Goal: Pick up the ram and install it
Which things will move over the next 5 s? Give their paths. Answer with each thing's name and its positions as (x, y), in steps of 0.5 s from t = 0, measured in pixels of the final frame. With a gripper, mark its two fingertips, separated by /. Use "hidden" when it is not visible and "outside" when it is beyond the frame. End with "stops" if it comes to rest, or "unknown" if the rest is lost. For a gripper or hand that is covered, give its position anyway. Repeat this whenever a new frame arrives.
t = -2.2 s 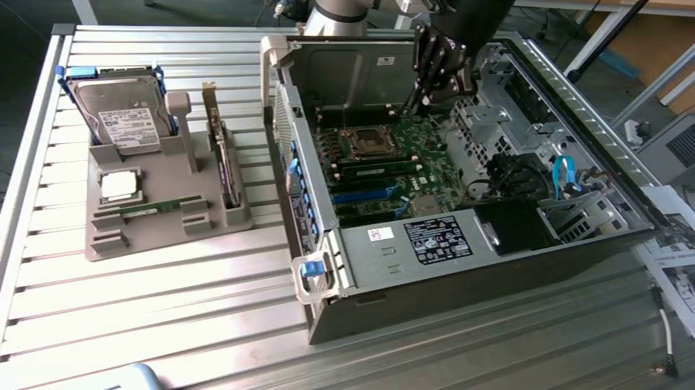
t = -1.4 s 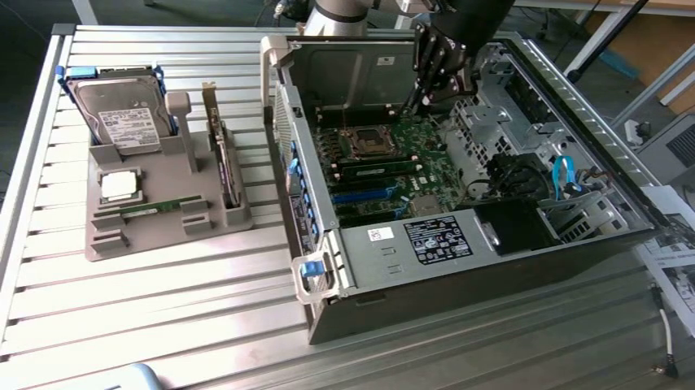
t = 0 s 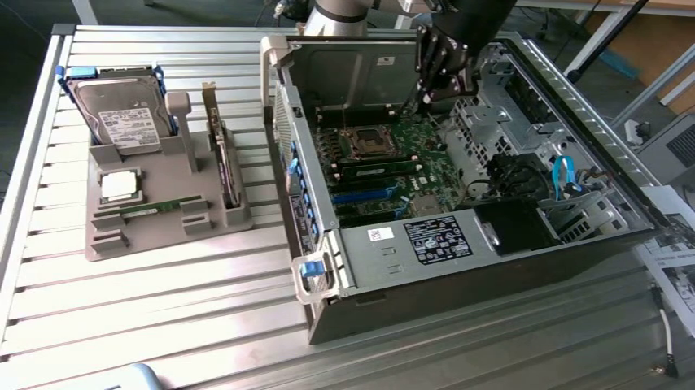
black robot gripper: (415, 115)/(414, 112) (425, 114)/(424, 111) (434, 113)/(433, 110) (444, 113)/(443, 109) (443, 114)/(442, 111) (442, 116)/(441, 113) (441, 117)/(440, 114) (440, 121)/(439, 118) (438, 126)/(437, 123) (437, 130)/(436, 127) (435, 133)/(434, 130)

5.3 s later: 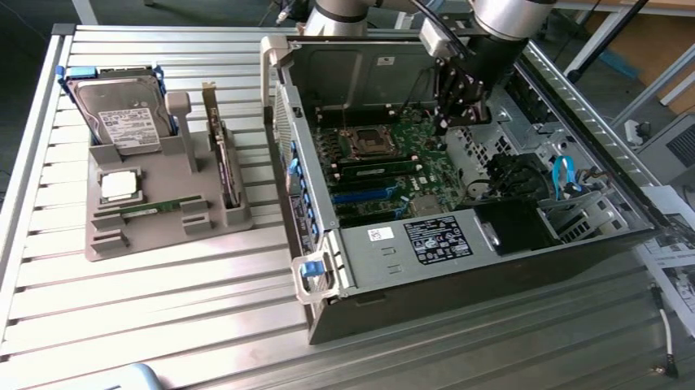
black robot gripper: (434, 135)/(433, 132) (432, 139)/(431, 136) (429, 143)/(428, 140) (428, 146)/(427, 143) (427, 149)/(425, 146) (426, 151)/(424, 148) (425, 153)/(424, 150) (423, 155)/(422, 152) (422, 157)/(421, 154) stops

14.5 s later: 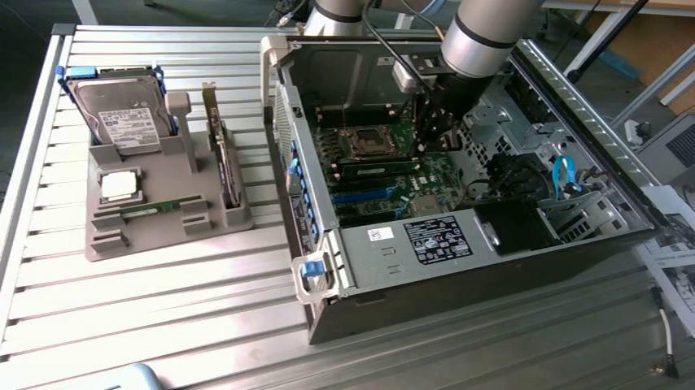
black robot gripper: (414, 157)/(413, 154) (408, 158)/(407, 155) (401, 159)/(400, 156) (392, 160)/(391, 157) (387, 161)/(386, 157) (383, 161)/(382, 158) (378, 162)/(377, 158) (373, 162)/(372, 158) stops

